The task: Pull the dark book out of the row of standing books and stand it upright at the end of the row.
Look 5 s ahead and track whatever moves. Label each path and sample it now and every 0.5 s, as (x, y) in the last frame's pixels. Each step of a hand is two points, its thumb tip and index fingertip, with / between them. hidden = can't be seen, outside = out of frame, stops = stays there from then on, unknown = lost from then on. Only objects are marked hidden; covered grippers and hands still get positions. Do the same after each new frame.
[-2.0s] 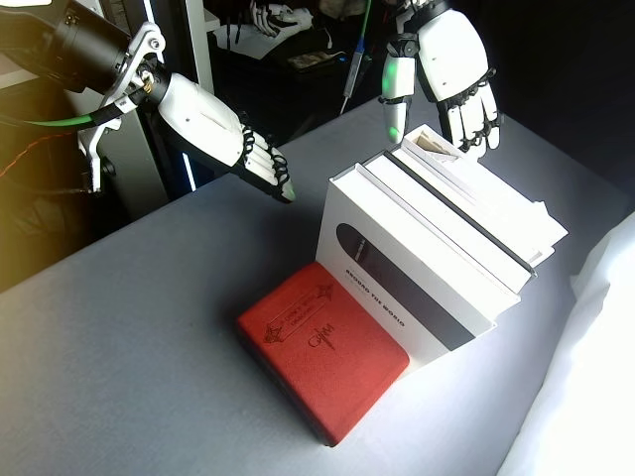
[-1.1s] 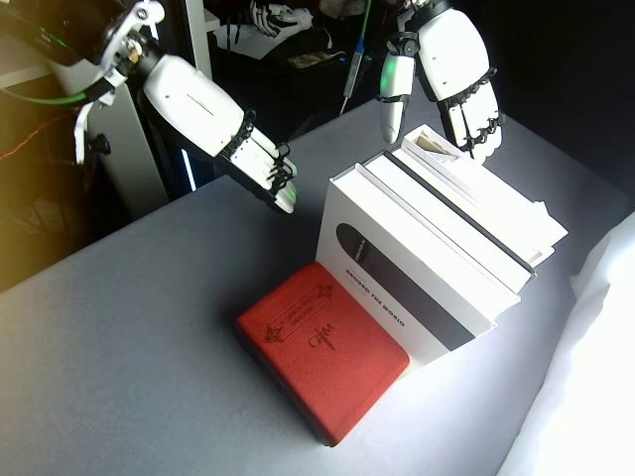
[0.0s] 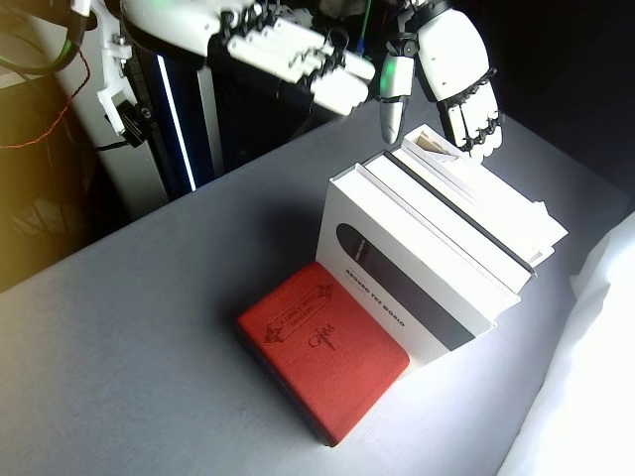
dark hardcover book: (420, 261) (420, 261) (420, 261) (420, 261) (420, 261) (420, 261) (420, 261) (418, 259) (414, 251) (406, 239) (395, 225)
left robot hand: (283, 81)/(373, 73) (296, 71)/(389, 57) (298, 71)/(390, 59) (306, 78)/(397, 61) (322, 94)/(414, 75) (322, 124)/(416, 121) (317, 150)/(413, 153) (313, 156)/(409, 163) (302, 141)/(395, 149) (286, 125)/(377, 136) (271, 112)/(359, 122)

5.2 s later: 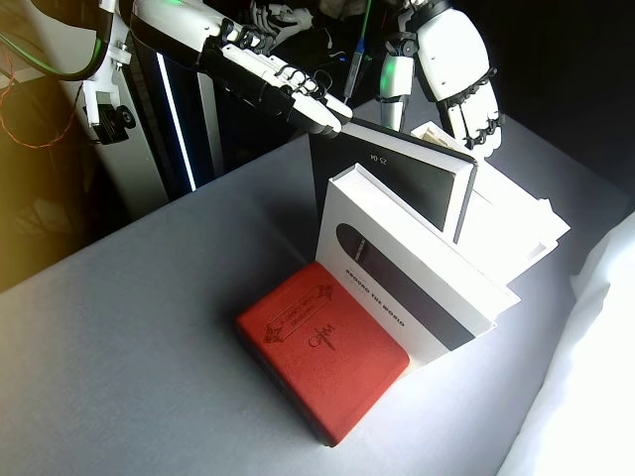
dark hardcover book: (390, 218) (379, 206) (362, 198) (342, 192) (331, 192) (323, 196) (319, 201) (316, 207) stops
left robot hand: (266, 108)/(351, 115) (258, 107)/(335, 105) (244, 111)/(315, 116) (230, 121)/(289, 135) (225, 120)/(278, 131) (220, 121)/(269, 130) (217, 121)/(265, 132) (216, 119)/(264, 131) (208, 104)/(262, 113) (216, 87)/(276, 96) (241, 66)/(307, 70)

